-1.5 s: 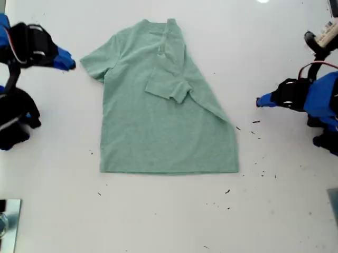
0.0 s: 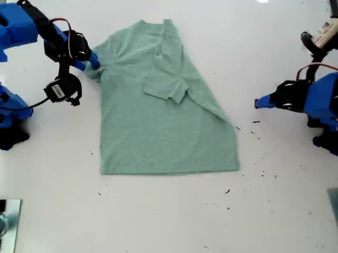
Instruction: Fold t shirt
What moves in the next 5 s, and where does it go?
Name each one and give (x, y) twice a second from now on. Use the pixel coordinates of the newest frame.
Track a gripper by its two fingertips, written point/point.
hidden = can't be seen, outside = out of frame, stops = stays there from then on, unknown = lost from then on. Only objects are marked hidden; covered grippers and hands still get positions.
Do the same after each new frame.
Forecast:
green t-shirt: (160, 111) (159, 110) (161, 113) (168, 118) (168, 118) (168, 118) (168, 118) (168, 118) (172, 118) stops
robot's left gripper: (92, 67)/(98, 67) (104, 40)/(104, 40) (150, 58)/(150, 58) (166, 54)/(181, 56) (107, 75)/(107, 75) (93, 101)/(93, 101) stops
robot's right gripper: (260, 105)/(259, 104) (260, 105)/(259, 104) (260, 105)/(259, 104) (260, 105)/(259, 104) (260, 105)/(259, 104) (265, 101)/(263, 100) (242, 96)/(223, 105) (243, 126)/(221, 134) (239, 143)/(234, 145) (254, 136)/(253, 136) (234, 138)/(234, 138)

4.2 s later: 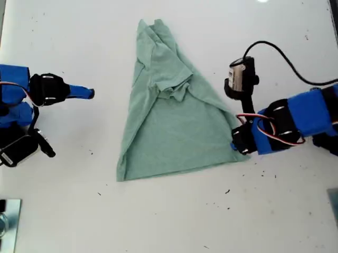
green t-shirt: (175, 118) (174, 117) (174, 116) (173, 115) (173, 115) (173, 115) (173, 115) (173, 115) (173, 115) (166, 115) (168, 111)
robot's left gripper: (93, 98)/(93, 98) (93, 99)/(93, 99) (93, 99)/(93, 99) (93, 99)/(93, 99) (93, 99)/(93, 99) (92, 99)/(92, 99) (97, 121)/(97, 121) (112, 145)/(127, 151) (130, 162)/(144, 169) (123, 163)/(123, 163) (127, 148)/(127, 148)
robot's right gripper: (240, 143)/(240, 143) (253, 133)/(253, 133) (199, 149)/(198, 150) (186, 159)/(169, 178) (244, 105)/(238, 108) (264, 107)/(262, 108) (262, 106)/(261, 107) (260, 103)/(259, 104) stops

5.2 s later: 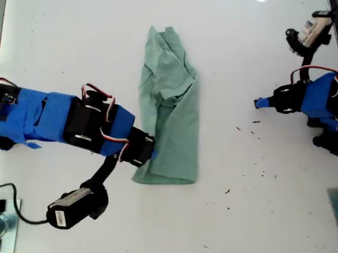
green t-shirt: (170, 109) (172, 109) (172, 109) (172, 109) (172, 109) (172, 109) (172, 109) (172, 109) (171, 120) (170, 127) (166, 116)
robot's left gripper: (151, 155)/(151, 155) (199, 164)/(211, 177) (152, 109)/(161, 113) (96, 112)/(98, 112) (105, 114)/(105, 114) (146, 152)/(153, 155) (148, 155)/(166, 165) (154, 159)/(165, 165) (159, 162)/(159, 163) (152, 193)/(152, 193) (161, 132)/(165, 134)
robot's right gripper: (260, 103)/(258, 103) (260, 103)/(258, 103) (260, 103)/(258, 103) (260, 103)/(258, 103) (260, 113)/(259, 113) (219, 134)/(209, 141) (209, 147)/(186, 160) (197, 164)/(190, 168) (187, 172)/(187, 173) (186, 199)/(186, 200) (170, 109)/(168, 110)

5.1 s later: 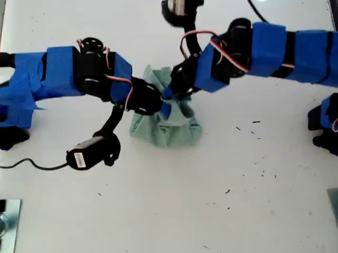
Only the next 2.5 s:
green t-shirt: (165, 113) (168, 110) (168, 109) (168, 109) (168, 109) (170, 104)
robot's left gripper: (160, 111)/(172, 115) (112, 47)/(125, 39) (87, 88)/(91, 85) (92, 115)/(95, 113) (92, 108)/(95, 106) (92, 108)/(95, 106)
robot's right gripper: (175, 88)/(167, 91) (266, 4)/outside (275, 73)/(263, 71) (252, 105)/(251, 105) (197, 112)/(196, 113) (196, 45)/(194, 45)

